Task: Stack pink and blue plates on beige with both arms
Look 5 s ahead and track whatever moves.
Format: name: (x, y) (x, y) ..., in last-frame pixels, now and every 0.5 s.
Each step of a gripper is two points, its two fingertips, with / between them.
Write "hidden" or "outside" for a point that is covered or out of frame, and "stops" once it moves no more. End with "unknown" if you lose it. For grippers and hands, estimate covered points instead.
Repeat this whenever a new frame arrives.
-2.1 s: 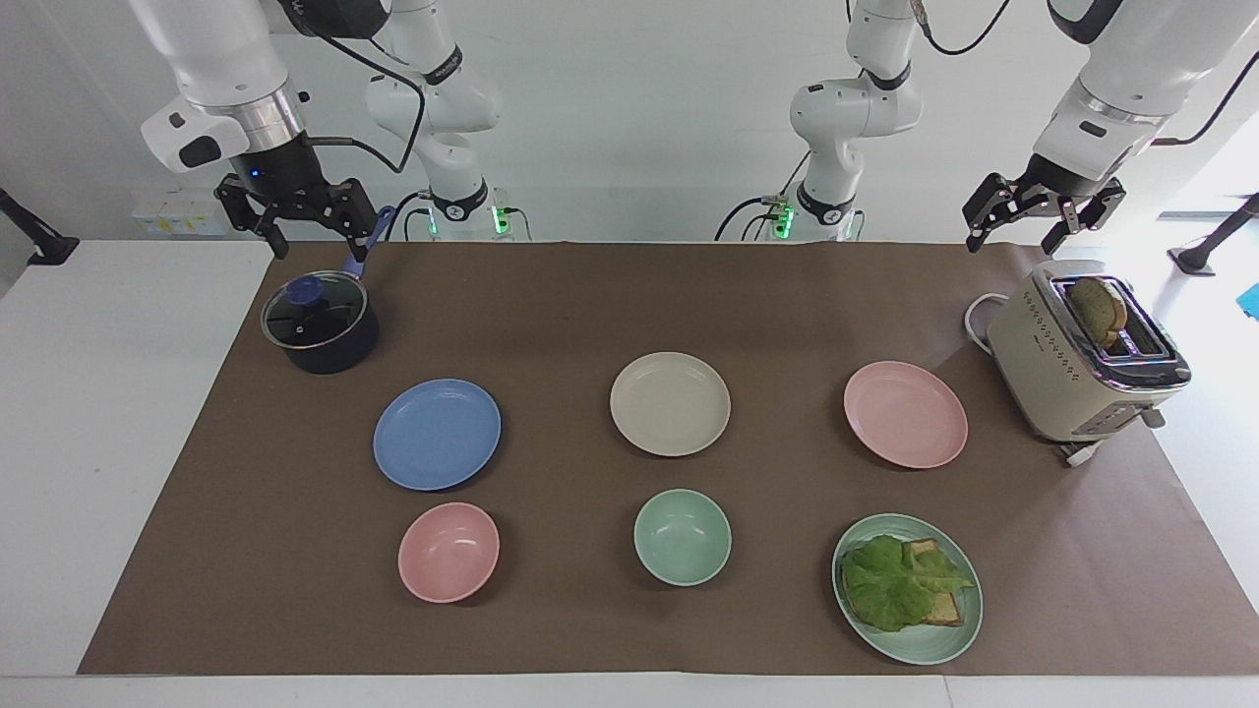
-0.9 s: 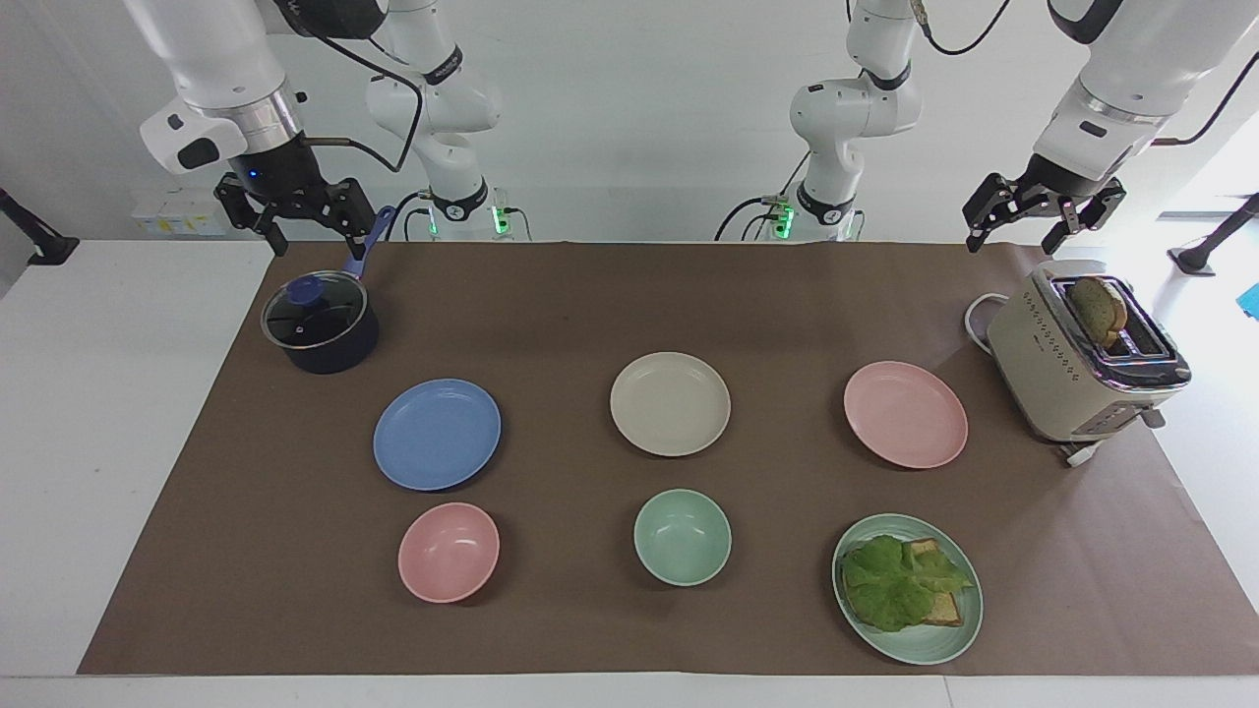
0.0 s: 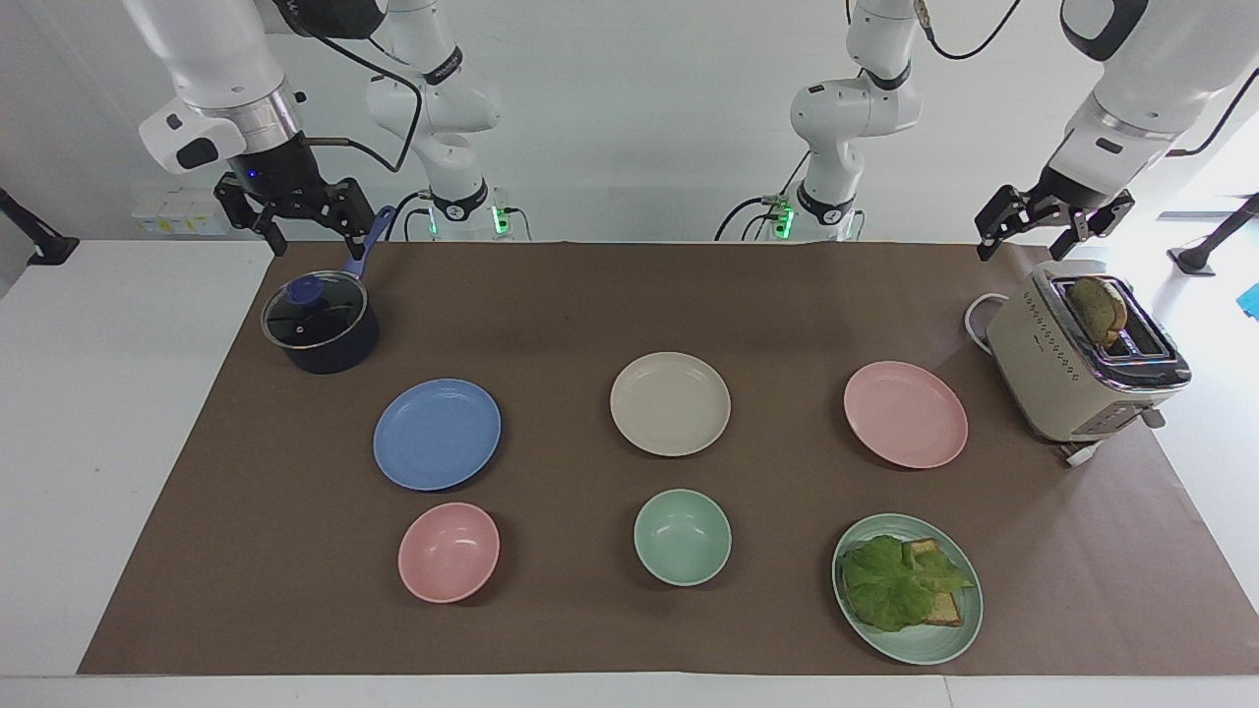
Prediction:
pink plate: (905, 413) (905, 413) (906, 413) (902, 405) (865, 386) (780, 380) (700, 381) (672, 390) stops
robot's left gripper: (968, 308)/(1030, 306) (931, 368)/(982, 365) (928, 383)/(967, 374) (946, 383)/(948, 382) (935, 357)/(937, 357) (778, 348)/(779, 347) (724, 368)/(726, 367) (724, 376)/(729, 374) (736, 373)/(776, 360) (887, 324)/(940, 315) (973, 262)/(1042, 265)
robot's right gripper: (283, 250)/(356, 254) (282, 250)/(355, 254) (282, 250)/(354, 254) (281, 250)/(354, 254) (281, 250)/(353, 254) (280, 250)/(352, 254) (279, 250)/(352, 254) (279, 250)/(352, 254) (279, 251)/(352, 255) (285, 292)/(357, 296) (318, 399)/(382, 402)

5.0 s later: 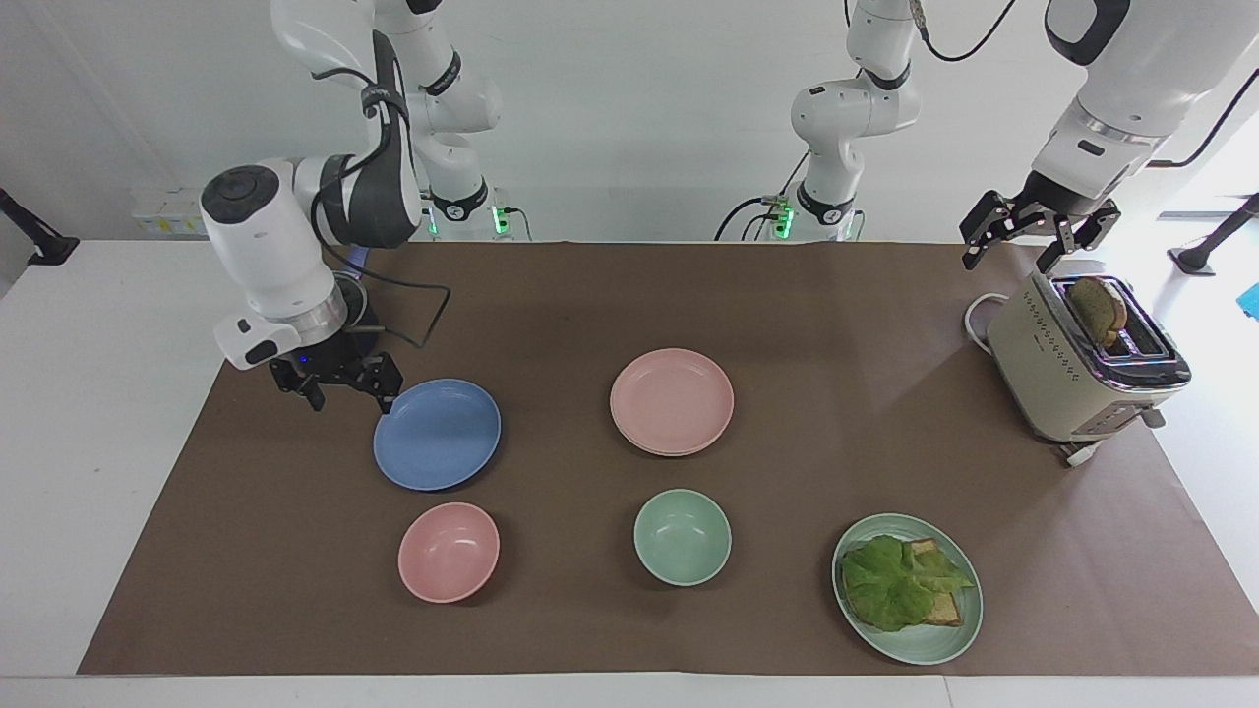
blue plate: (437, 433) (437, 433) (437, 433) (439, 433) (444, 434) (459, 431) (511, 411) (608, 390) (674, 385) stops
robot's right gripper: (320, 403)/(384, 406) (348, 432)/(405, 434) (348, 442)/(402, 440) (362, 443)/(407, 440) (386, 440)/(390, 440) (412, 425)/(414, 425) (502, 399)/(505, 399) (589, 383)/(592, 382) (612, 388)/(614, 388) (612, 391)/(614, 391) (598, 392)/(627, 389)

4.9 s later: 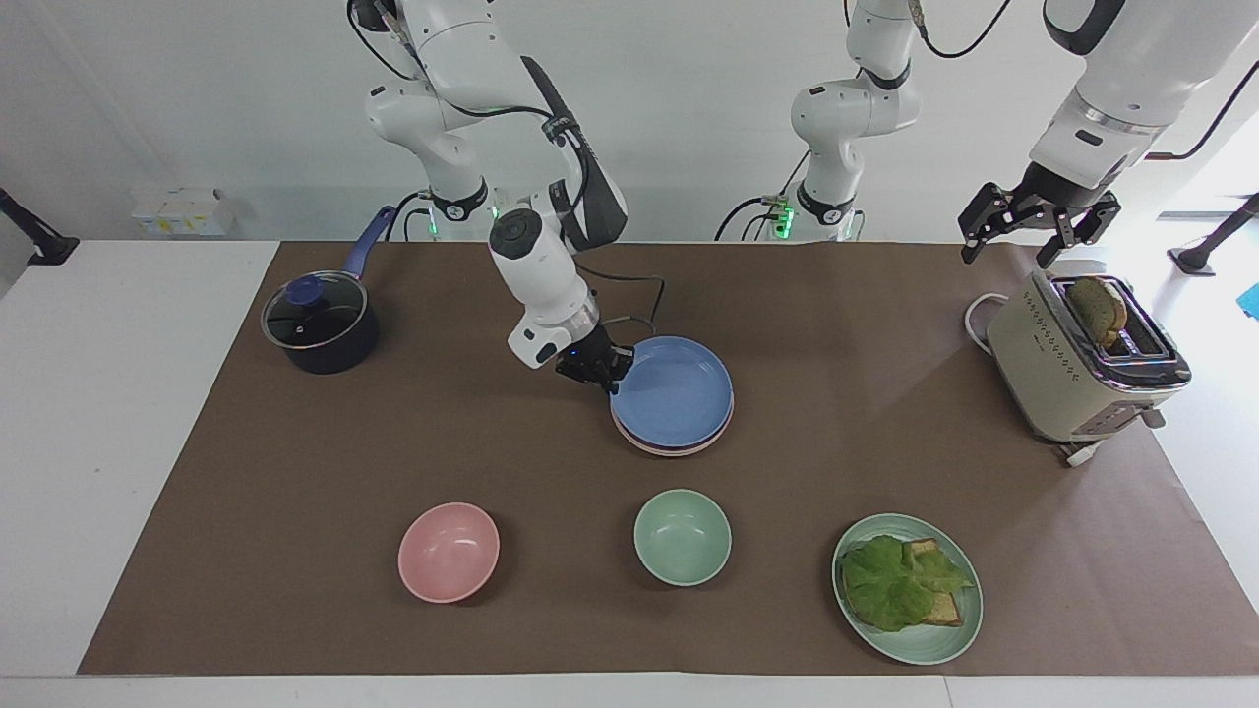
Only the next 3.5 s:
robot's right gripper: (602, 392)/(623, 390) (579, 393)/(630, 388) (451, 381)/(508, 381) (345, 310)/(404, 317) (297, 268)/(366, 276) stops

